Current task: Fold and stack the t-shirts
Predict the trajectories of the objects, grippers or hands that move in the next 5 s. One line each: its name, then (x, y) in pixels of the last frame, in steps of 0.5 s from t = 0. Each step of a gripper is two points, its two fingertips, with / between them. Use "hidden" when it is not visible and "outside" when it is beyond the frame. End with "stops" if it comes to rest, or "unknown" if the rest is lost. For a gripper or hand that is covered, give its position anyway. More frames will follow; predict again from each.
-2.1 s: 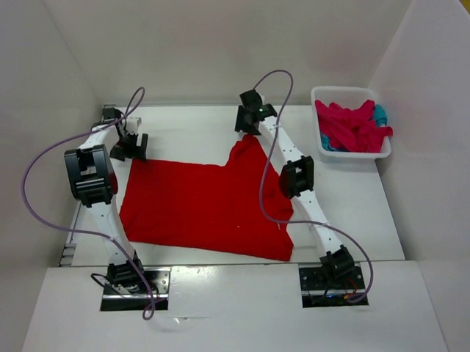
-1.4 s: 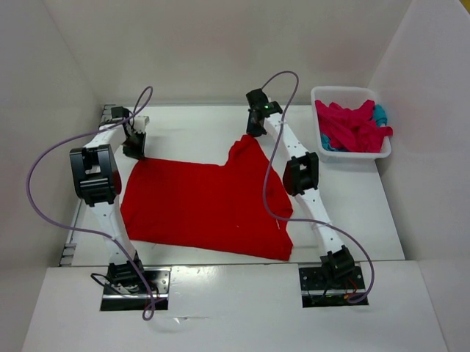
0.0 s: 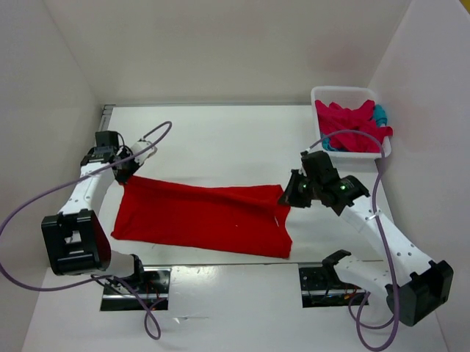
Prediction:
robot's left gripper: (128, 175)/(128, 176) (131, 196)/(132, 197) (129, 191)/(130, 194) (123, 196)/(128, 202) (111, 194)/(120, 205) (108, 198)/(119, 213) (121, 193)/(129, 210) (124, 200)/(131, 219) (127, 205)/(128, 207) (131, 204)/(131, 204) (131, 199)/(131, 199)
robot's right gripper: (278, 201)/(278, 201) (280, 224)/(280, 224) (280, 236)/(280, 236) (252, 211)/(269, 212) (241, 211)/(259, 210) (242, 214)/(259, 213) (246, 215)/(256, 214) (245, 215)/(255, 214) (244, 211)/(255, 210) (244, 212)/(260, 211) (252, 217)/(254, 217)

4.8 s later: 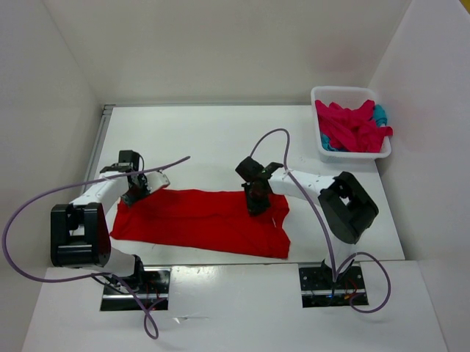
red t-shirt: (202, 220) (201, 219) (199, 211) (201, 217) stops
robot's left gripper: (131, 203)/(131, 203) (129, 185)/(129, 185) (136, 158)/(136, 158) (122, 183)/(122, 183) (119, 190)/(122, 196) (125, 160)/(134, 175) (191, 182)/(191, 194) (242, 218)/(230, 230) (235, 228)/(225, 235) (230, 237)/(224, 240) (228, 239)/(228, 240)
robot's right gripper: (251, 215)/(253, 215) (253, 214)/(253, 214) (253, 180)/(253, 180) (250, 196)/(250, 196) (237, 229)/(237, 229) (227, 227)/(240, 225) (264, 204)/(276, 209) (264, 209)/(277, 214) (262, 211)/(274, 215) stops

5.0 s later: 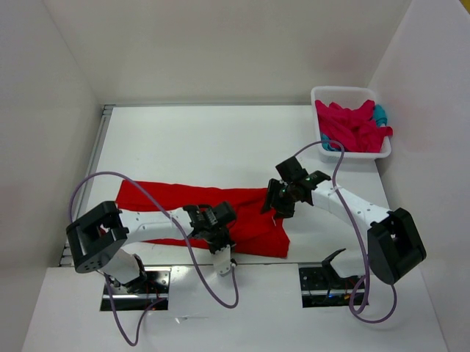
robot's right gripper: (261, 212)/(273, 217) (260, 223)/(272, 226) (258, 227)/(269, 230) (263, 230)/(263, 230) (265, 233)/(265, 233) (262, 244)/(270, 246) (267, 204)/(276, 208) (264, 200)/(273, 203) (263, 198)/(271, 200) (270, 193)/(270, 193) (275, 186)/(285, 188)

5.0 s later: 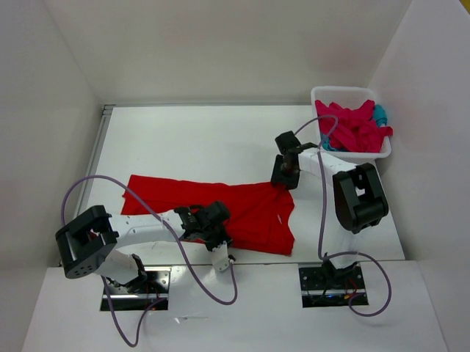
red t-shirt: (208, 213) (208, 213) (208, 213) (208, 213) (206, 212) (200, 193) (198, 172) (202, 166) stops
robot's left gripper: (227, 231)/(221, 236) (232, 182)/(226, 204) (139, 158)/(152, 173) (124, 161)/(139, 174) (134, 177)/(140, 183) (128, 186)/(129, 187) (127, 198)/(130, 201) (126, 202)/(135, 207) (110, 191)/(124, 195) (119, 189)/(135, 194) (120, 190)/(136, 195)
robot's right gripper: (274, 186)/(285, 189) (279, 177)/(294, 182) (276, 224)/(293, 232) (274, 247)/(291, 257) (278, 250)/(279, 250) (272, 189)/(272, 189) (260, 134)/(261, 134) (262, 116)/(283, 119) (224, 160)/(252, 158) (198, 207)/(219, 210) (179, 228)/(196, 230)

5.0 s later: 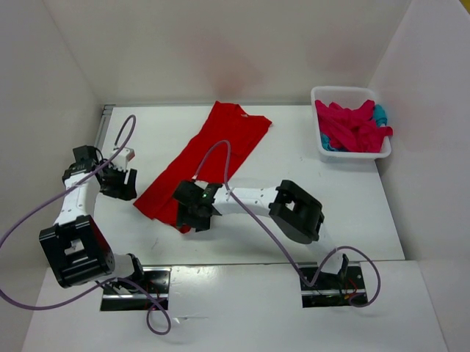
red t-shirt: (202, 166) (202, 166) (215, 180) (221, 186) (221, 186) (221, 188) stops
robot's left gripper: (120, 190)/(136, 195) (121, 191)/(137, 197) (140, 187)/(153, 198) (175, 185)/(175, 207) (176, 215)/(167, 227) (180, 230)/(168, 240) (182, 230)/(167, 239) (188, 242)/(174, 245) (188, 245)/(175, 246) (186, 250)/(174, 251) (188, 245)/(176, 247)
robot's right gripper: (179, 228)/(196, 230) (184, 232)/(185, 232) (231, 250)/(233, 250) (250, 250)/(262, 253) (236, 235)/(236, 235) (230, 245)/(230, 245) (227, 254)/(229, 254) (230, 252)/(245, 255) (234, 256)/(249, 259) (233, 260)/(247, 262) (235, 261)/(235, 261)

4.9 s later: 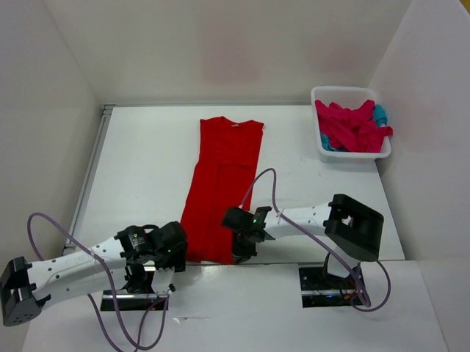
red t-shirt: (221, 191) (226, 189) (226, 188) (226, 188) (226, 188) (226, 188) (226, 188) (226, 188) (226, 185) (227, 181) (227, 172)
robot's left gripper: (188, 246)/(176, 248) (192, 244)/(181, 245) (195, 253)/(183, 254) (201, 258)/(188, 258) (202, 262)/(197, 262) (201, 262)/(201, 262) (203, 259)/(193, 261) (202, 252)/(191, 253) (200, 252)/(200, 252) (207, 245)/(207, 245) (200, 198)/(200, 198)
robot's right gripper: (234, 262)/(234, 262) (255, 245)/(255, 245) (251, 245)/(264, 249) (252, 244)/(266, 248) (253, 245)/(267, 249) (258, 251)/(260, 251) (256, 249)/(257, 250) (255, 248)/(256, 248) (255, 248)/(255, 248) (248, 238)/(248, 238) (249, 198)/(249, 198)

